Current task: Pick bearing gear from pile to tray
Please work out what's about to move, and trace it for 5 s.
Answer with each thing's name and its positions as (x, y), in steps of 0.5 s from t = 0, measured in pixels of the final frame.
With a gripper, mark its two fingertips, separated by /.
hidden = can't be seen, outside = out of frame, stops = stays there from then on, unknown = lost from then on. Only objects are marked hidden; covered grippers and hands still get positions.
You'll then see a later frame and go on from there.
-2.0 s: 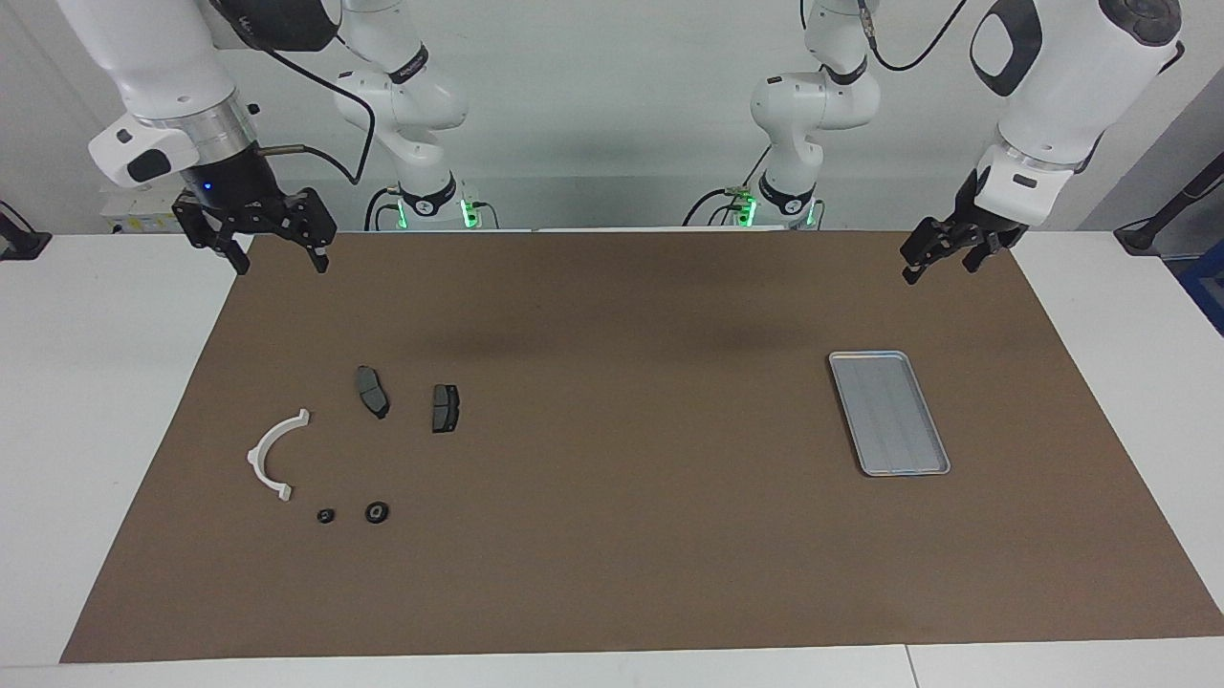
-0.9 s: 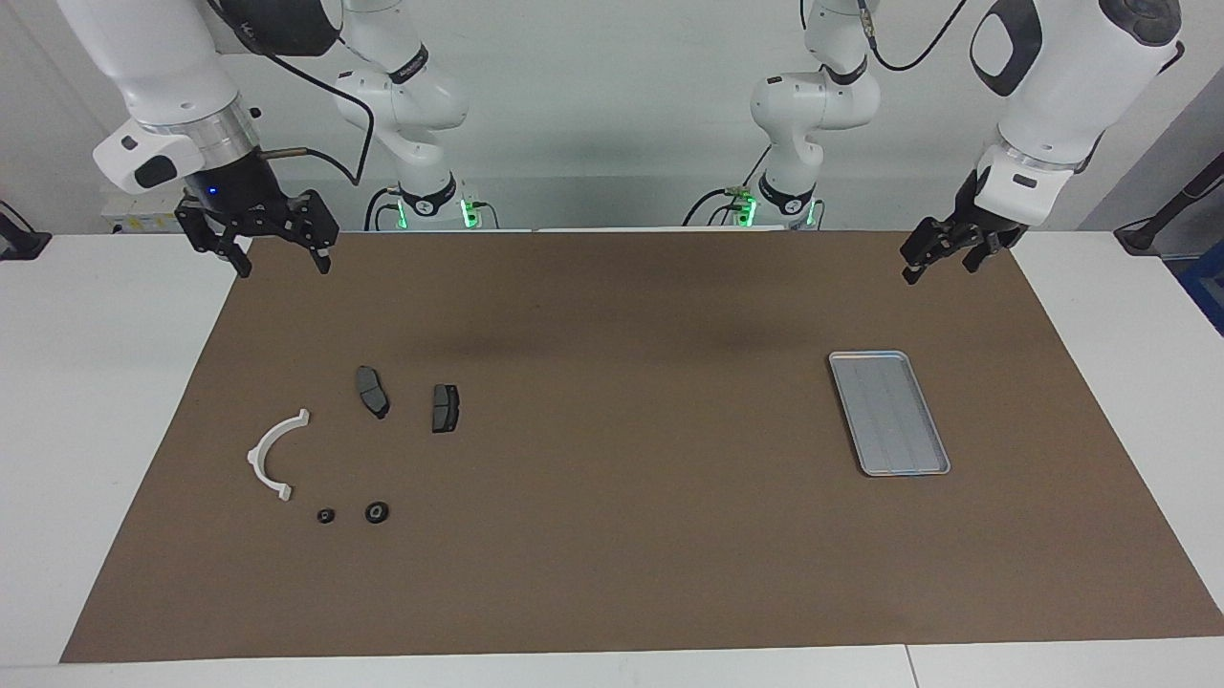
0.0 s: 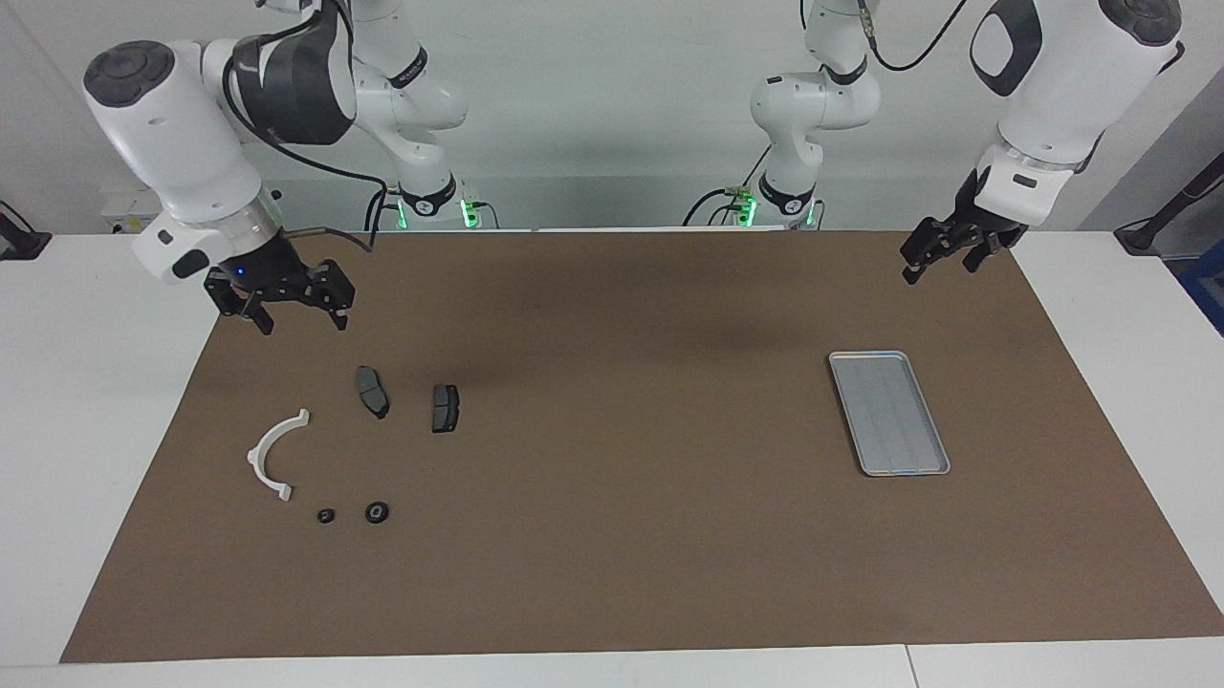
robot's right gripper: (274, 339)/(342, 335) (297, 418)/(359, 414) (329, 456)/(388, 456) (332, 487)/(390, 487) (329, 504)/(388, 505) (350, 508)/(407, 510) (347, 506)/(403, 509) (351, 504)/(398, 506) (355, 501)/(391, 502) (355, 503)/(391, 504) (365, 505)/(383, 505)

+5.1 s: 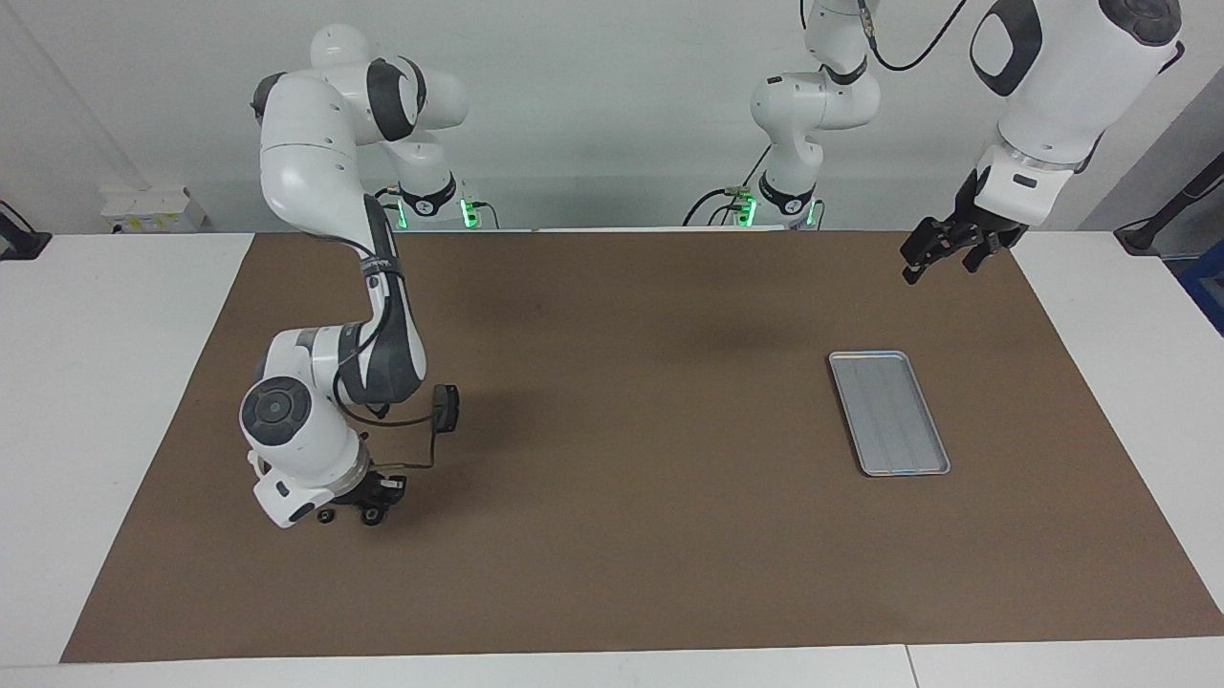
larger black bearing gear: (371, 516) (371, 513) (379, 491) (481, 442) (587, 401) (647, 393) (680, 400) (685, 407) stops
robot's left gripper: (913, 278)/(969, 266) (913, 278)/(969, 266) (913, 278)/(969, 266) (913, 278)/(969, 266) (913, 278)/(969, 266) (913, 278)/(969, 266) (913, 278)/(969, 266) (913, 278)/(969, 266) (913, 278)/(969, 266) (915, 279)/(969, 266) (873, 298)/(926, 283)
robot's right gripper: (365, 505)/(383, 505) (365, 503)/(383, 503) (365, 482)/(385, 481) (466, 431)/(485, 435) (587, 384)/(604, 393) (655, 383)/(669, 393) (680, 393)/(693, 403) (684, 401)/(696, 411) (684, 403)/(696, 413) (660, 396)/(698, 425) (508, 400)/(567, 417)

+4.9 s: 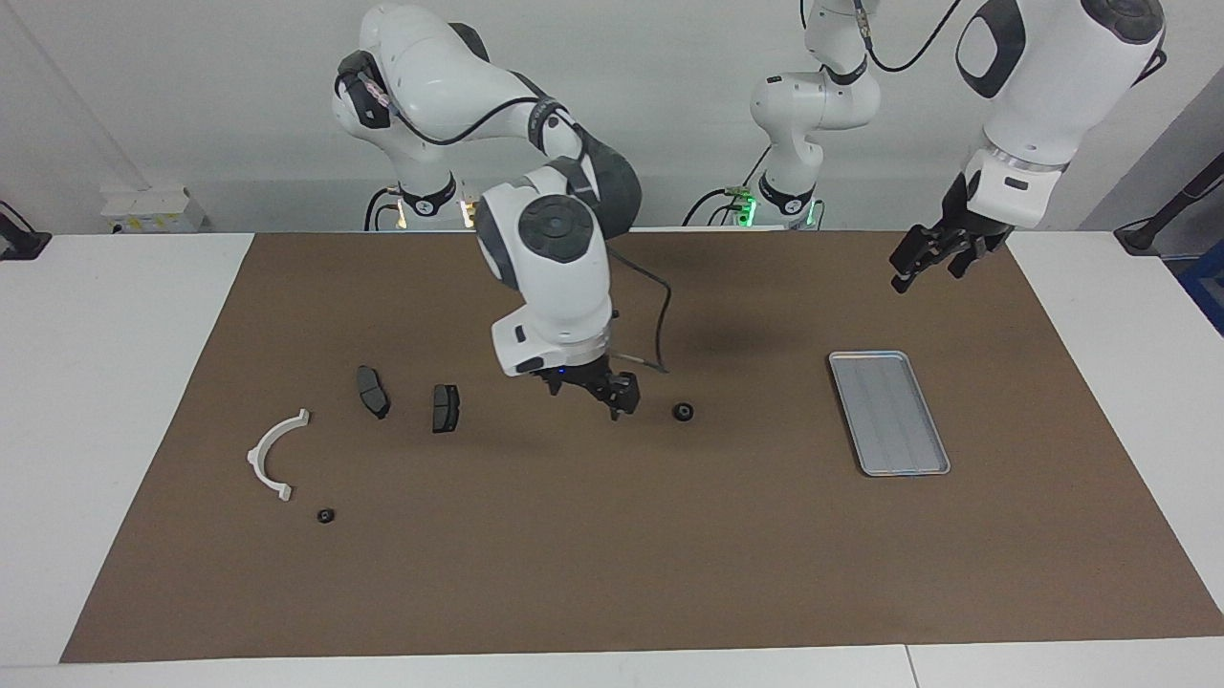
larger black bearing gear: (683, 411) (683, 411) (683, 411) (683, 411) (683, 411) (683, 411) (683, 411) (688, 409) (760, 386) (850, 358) (869, 367)
robot's left gripper: (902, 288)/(954, 273) (773, 358)/(823, 340) (695, 430)/(739, 405) (685, 434)/(726, 410) (672, 427)/(709, 405) (673, 425)/(706, 405) (674, 426)/(704, 408) (685, 421)/(699, 413) (777, 389)/(793, 380) (881, 365)/(898, 361) (892, 372)/(909, 368)
robot's right gripper: (558, 392)/(613, 414) (387, 435)/(452, 439) (276, 482)/(343, 478) (278, 508)/(344, 503) (279, 519)/(342, 514) (292, 519)/(348, 516) (295, 520)/(350, 517) (302, 521)/(345, 518) (305, 520)/(342, 518) (315, 514)/(341, 512) (322, 513)/(337, 511)

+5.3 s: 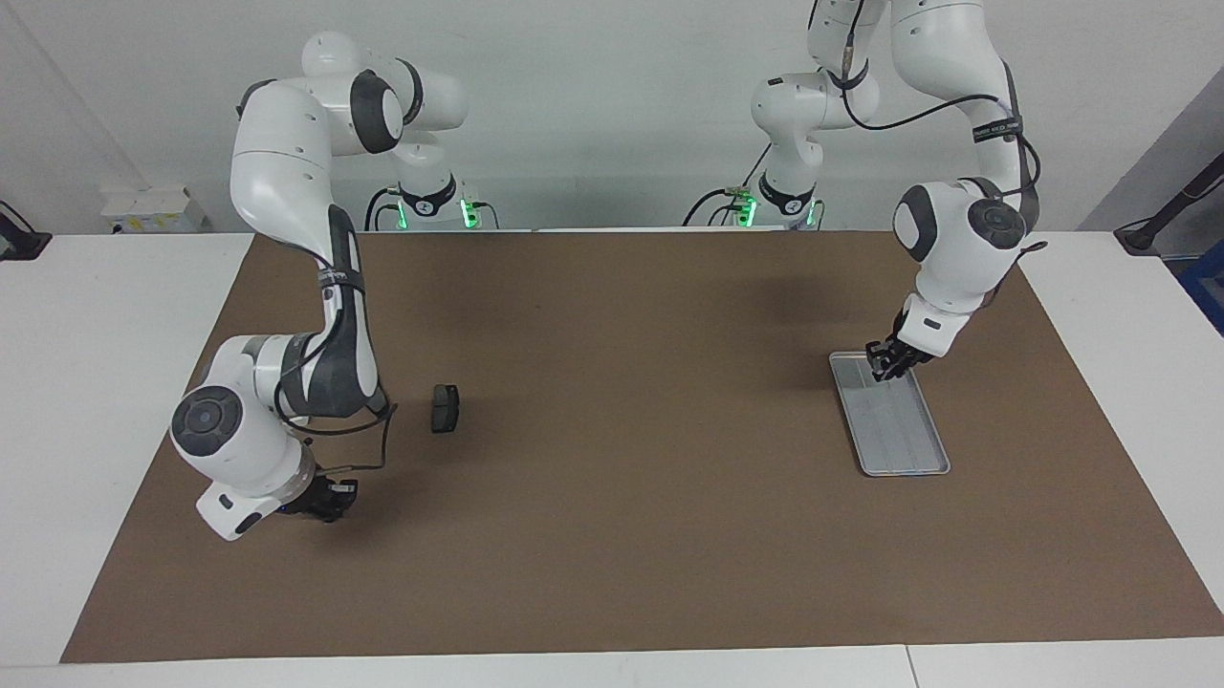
smaller black bearing gear: (325, 514) (338, 497) (391, 465) (555, 404) (635, 382) (680, 382) (693, 393) (692, 405) stops
robot's left gripper: (880, 378)/(897, 374) (873, 383)/(891, 380) (869, 390)/(886, 388) (868, 391)/(888, 388) (886, 371)/(937, 364) (905, 340)/(959, 332) (918, 327)/(973, 319) (928, 301)/(987, 294) (933, 295)/(993, 287) (908, 304)/(964, 293) (784, 377)/(829, 353)
robot's right gripper: (322, 513)/(337, 511) (326, 490)/(342, 489) (409, 450)/(425, 451) (549, 398)/(562, 403) (629, 376)/(641, 383) (686, 375)/(697, 383) (690, 390)/(701, 397) (689, 401)/(699, 408) (685, 400)/(704, 415) (659, 396)/(703, 425) (540, 369)/(602, 383)

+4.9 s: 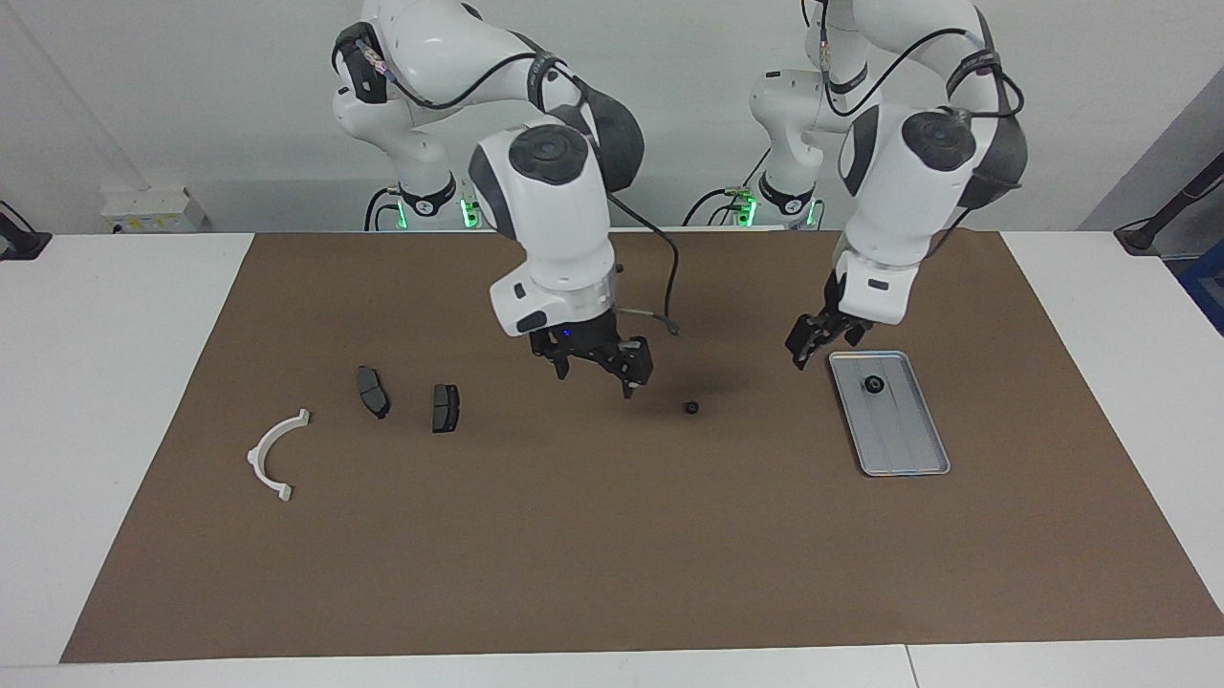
smaller black bearing gear: (690, 407) (690, 407) (690, 407) (690, 407) (690, 407) (690, 407) (689, 407) (697, 406) (753, 401) (866, 398) (886, 416)
robot's left gripper: (802, 366)/(850, 344) (694, 419)/(734, 391) (689, 426)/(728, 400) (686, 426)/(723, 400) (687, 423)/(714, 404) (689, 421)/(708, 407) (685, 419)/(705, 405) (690, 416)/(700, 410) (762, 406)/(773, 399) (882, 403)/(894, 398) (895, 425)/(907, 421)
robot's right gripper: (563, 375)/(624, 391) (369, 337)/(443, 334) (293, 280)/(367, 277) (298, 259)/(369, 255) (296, 260)/(367, 257) (282, 265)/(354, 260) (282, 266)/(354, 261) (282, 266)/(354, 261) (275, 267)/(347, 263) stops

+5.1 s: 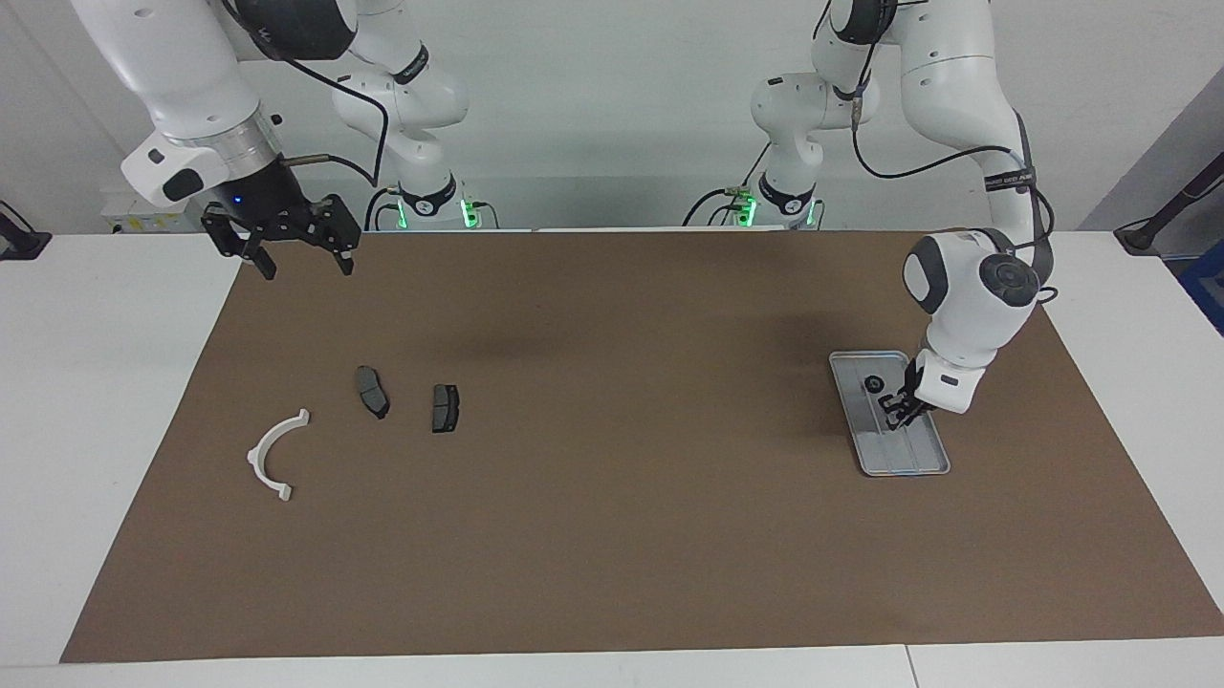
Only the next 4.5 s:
robot's left gripper: (895, 426)/(907, 422) (888, 425)/(899, 422) (885, 426)/(899, 421) (896, 408)/(942, 392) (939, 329)/(992, 311) (952, 280)/(1010, 268) (947, 274)/(1006, 262) stops

